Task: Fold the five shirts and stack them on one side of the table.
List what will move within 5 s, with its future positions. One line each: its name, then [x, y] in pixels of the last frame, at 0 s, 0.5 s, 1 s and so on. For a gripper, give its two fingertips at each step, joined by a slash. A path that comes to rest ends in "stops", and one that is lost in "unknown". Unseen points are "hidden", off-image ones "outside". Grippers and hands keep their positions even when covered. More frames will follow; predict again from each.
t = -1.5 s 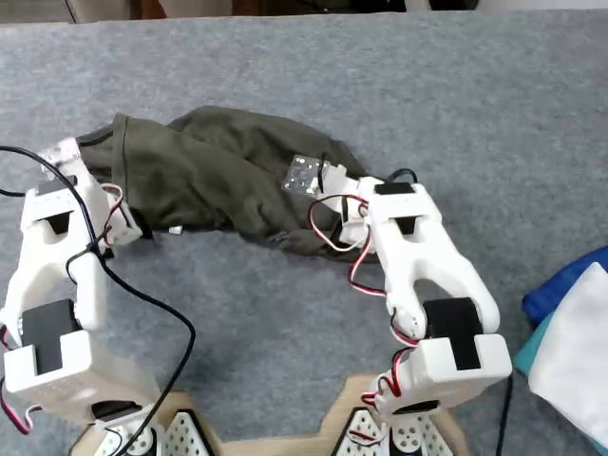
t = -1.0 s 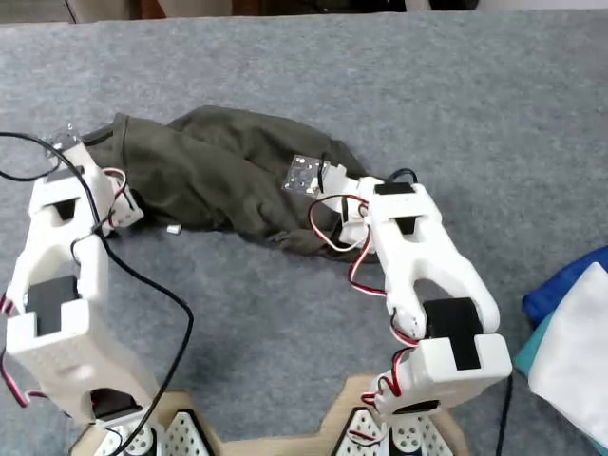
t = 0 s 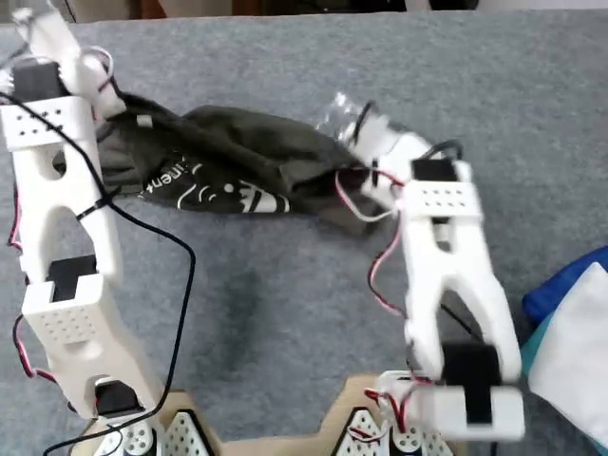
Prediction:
dark olive T-shirt: [228, 162] [174, 177] [120, 192] [131, 183] [158, 169] [129, 179] [105, 196] [106, 201] stops
left gripper: [118, 120]/[125, 115] [77, 108]/[86, 104] [37, 97]/[46, 93] [41, 65]/[51, 60] [56, 27]/[68, 22] outside outside outside [3, 243]/[9, 239] [7, 250]/[13, 245] [12, 252]/[19, 247]
right gripper: [355, 190]/[359, 182] [421, 175]/[433, 158] [486, 160]/[508, 133] [457, 172]/[481, 144] [405, 192]/[429, 163] [291, 211]/[305, 180] [196, 225]/[207, 195] [164, 230]/[179, 205] [163, 229]/[186, 205] [168, 219]/[186, 200] [173, 223]/[180, 218]

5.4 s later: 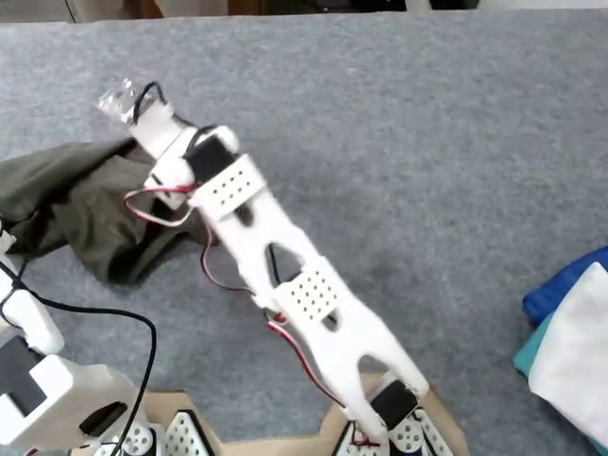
left gripper: [11, 252]/[18, 247] [47, 213]/[53, 208] [39, 236]/[46, 231] [41, 242]/[48, 237] [42, 242]/[48, 237] [42, 240]/[48, 235] [42, 238]/[48, 234] [40, 236]/[47, 232] [53, 231]/[60, 226] [61, 229]/[68, 224] [60, 232]/[67, 227]
right gripper: [171, 203]/[178, 198] [179, 180]/[197, 163] [163, 227]/[185, 203] [167, 223]/[186, 203] [170, 221]/[186, 206] [174, 219]/[185, 209] [178, 218]/[184, 212] [180, 216]/[186, 210] [177, 201]/[191, 188] [178, 204]/[196, 187] [183, 209]/[198, 194]

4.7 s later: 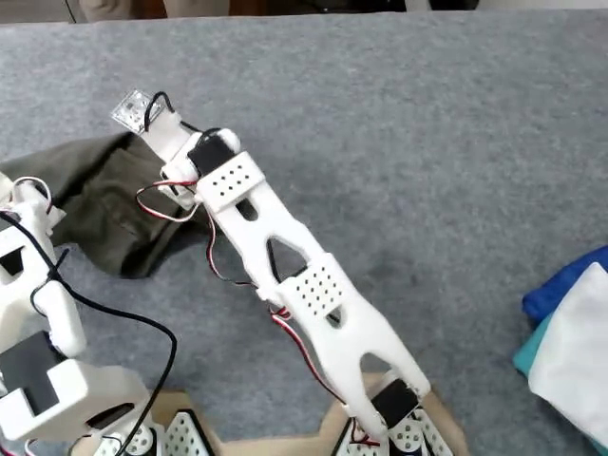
dark olive T-shirt: [113, 194] [114, 194] [115, 194] [121, 184] [130, 167] [165, 169] [236, 199] [308, 229] [342, 240] [320, 224] [302, 203]
left gripper: [61, 230]/[67, 225] [60, 233]/[67, 228] [59, 236]/[66, 231] [58, 212]/[65, 206] [58, 168]/[65, 162] [53, 153]/[64, 146] [42, 180]/[63, 171] [30, 207]/[62, 196] [48, 210]/[80, 201] [109, 178]/[124, 176] [126, 148]/[136, 146]
right gripper: [181, 213]/[198, 195] [185, 206]/[198, 194] [189, 200]/[198, 192] [196, 178]/[203, 171] [204, 146]/[212, 137] [260, 127]/[269, 118] [386, 129]/[398, 122] [513, 132]/[528, 126] [555, 108]/[571, 103] [471, 46]/[487, 39] [430, 47]/[443, 41]

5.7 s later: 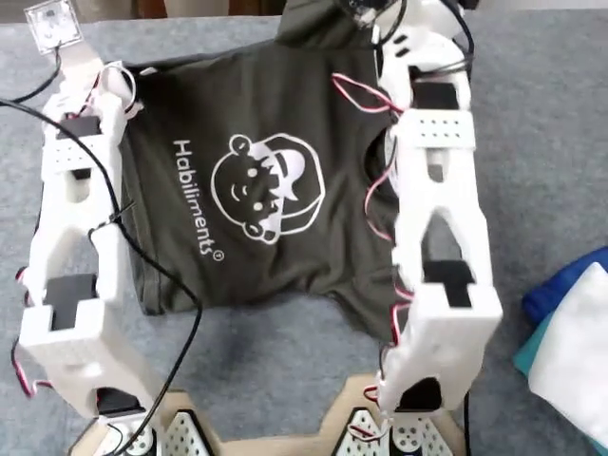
dark olive T-shirt: [277, 173] [279, 166] [285, 189] [288, 202] [290, 212] [292, 220] [294, 227] [293, 232] [291, 232] stops
left gripper: [134, 106]/[142, 103] [136, 103]/[144, 99] [157, 136]/[164, 132] [163, 174]/[171, 170] [166, 211]/[173, 208] [168, 238]/[176, 235] [161, 261]/[169, 258] [156, 281]/[166, 277] [159, 291]/[174, 286] [161, 301]/[182, 294] [146, 293]/[171, 283]
right gripper: [389, 70]/[396, 66] [386, 62]/[393, 58] [383, 72]/[391, 68] [388, 92]/[396, 88] [395, 114]/[402, 109] [399, 147]/[406, 142] [422, 218]/[428, 213] [437, 271]/[444, 265] [431, 287]/[440, 280] [425, 303]/[436, 295] [398, 306]/[412, 294]

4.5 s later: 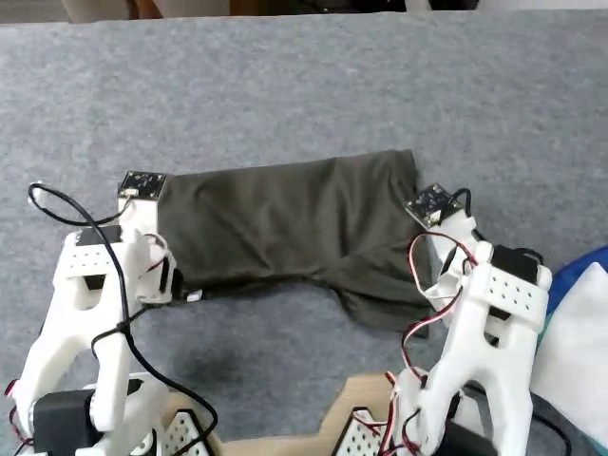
left gripper: [161, 301]/[182, 294] [146, 293]/[171, 283] [131, 284]/[159, 272] [119, 278]/[150, 264] [122, 282]/[153, 270] [119, 274]/[149, 261] [111, 258]/[140, 242] [131, 200]/[160, 180] [131, 238]/[155, 225] [152, 229]/[169, 219] [152, 256]/[171, 247]
right gripper: [425, 303]/[436, 295] [398, 306]/[412, 294] [372, 308]/[387, 293] [351, 306]/[367, 289] [351, 281]/[361, 272] [356, 271]/[366, 261] [363, 270]/[379, 255] [381, 197]/[396, 182] [390, 199]/[406, 190] [408, 173]/[421, 162] [401, 178]/[415, 168]

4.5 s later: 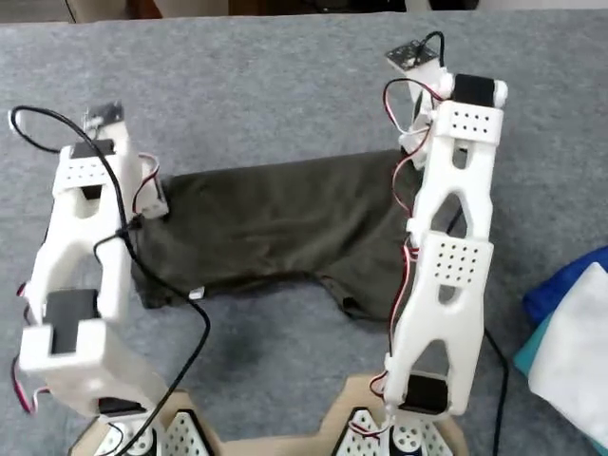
left gripper: [152, 229]/[169, 219] [152, 256]/[171, 247] [153, 284]/[173, 276] [152, 296]/[173, 289] [147, 247]/[167, 240] [143, 198]/[160, 191] [142, 197]/[158, 190] [141, 197]/[157, 190] [121, 178]/[138, 167] [120, 229]/[141, 218] [128, 247]/[148, 236]
right gripper: [408, 173]/[421, 162] [401, 178]/[415, 168] [395, 183]/[409, 173] [390, 186]/[404, 176] [391, 183]/[405, 173] [391, 180]/[406, 169] [399, 190]/[414, 179] [408, 199]/[422, 189] [403, 253]/[417, 237] [393, 327]/[402, 306] [385, 337]/[393, 316]

